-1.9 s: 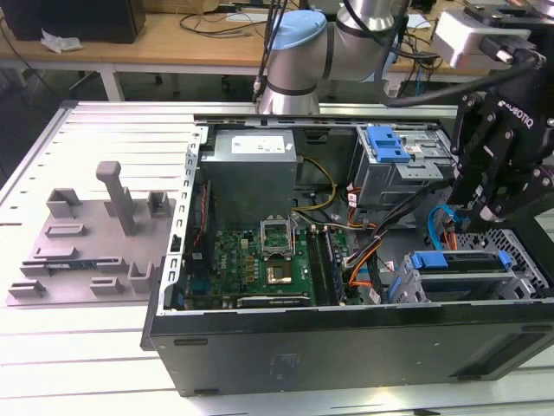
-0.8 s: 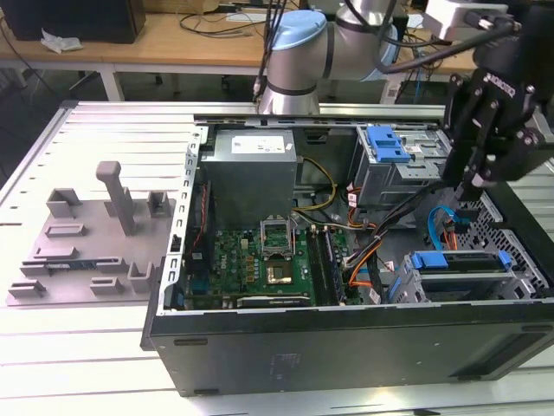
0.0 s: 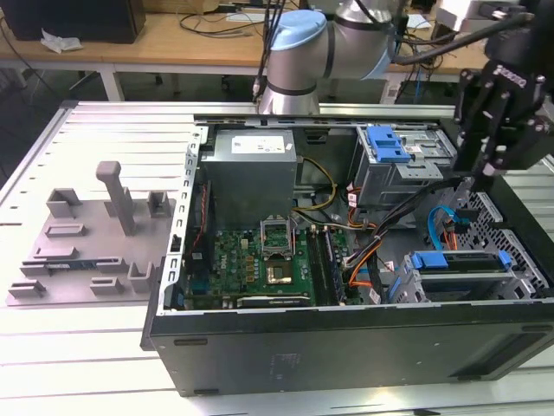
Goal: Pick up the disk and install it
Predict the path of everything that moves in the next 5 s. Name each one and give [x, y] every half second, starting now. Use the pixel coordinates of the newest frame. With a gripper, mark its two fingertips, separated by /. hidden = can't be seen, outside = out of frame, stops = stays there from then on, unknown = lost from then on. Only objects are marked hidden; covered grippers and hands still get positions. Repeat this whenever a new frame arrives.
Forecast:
black two-finger gripper: [460, 170]/[479, 191] [476, 170]/[495, 191] [486, 172]/[505, 192] [486, 175]/[503, 195] [485, 182]/[500, 199] [482, 187]/[497, 202] [478, 189]/[492, 203] [474, 190]/[487, 203] [470, 192]/[483, 204] [469, 194]/[482, 205] [467, 198]/[479, 209]

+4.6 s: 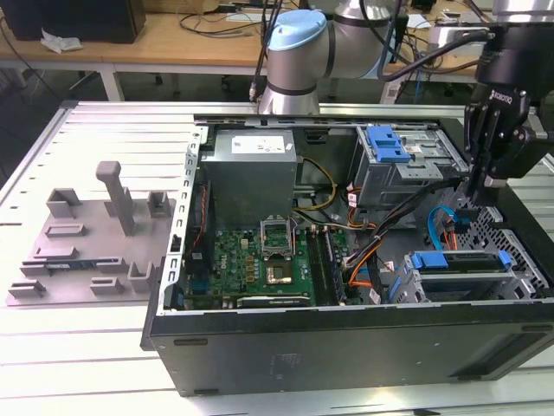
black two-finger gripper: [469, 195]/[482, 205] [467, 199]/[478, 211] [463, 204]/[471, 217] [461, 206]/[469, 218] [459, 207]/[468, 218] [458, 207]/[467, 218] stops

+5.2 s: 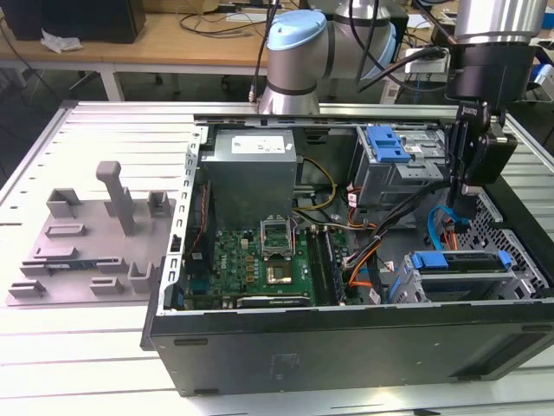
black two-finger gripper: [454, 206]/[463, 218] [455, 206]/[464, 217] [455, 205]/[465, 217] [456, 205]/[465, 216] [456, 205]/[465, 216] [457, 205]/[466, 216] [459, 206]/[467, 216] [459, 206]/[466, 215] [461, 208]/[468, 217] [464, 213]/[472, 220] [467, 219]/[475, 226]

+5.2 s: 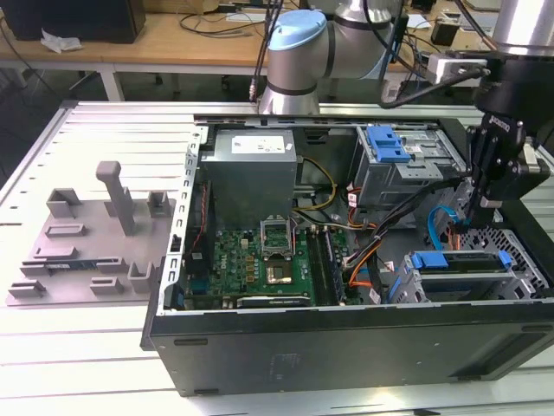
black two-finger gripper: [468, 221]/[476, 229] [470, 229]/[479, 237] [471, 232]/[479, 240] [471, 234]/[479, 241] [472, 235]/[479, 242] [472, 237]/[479, 243] [473, 238]/[480, 244] [473, 240]/[480, 246] stops

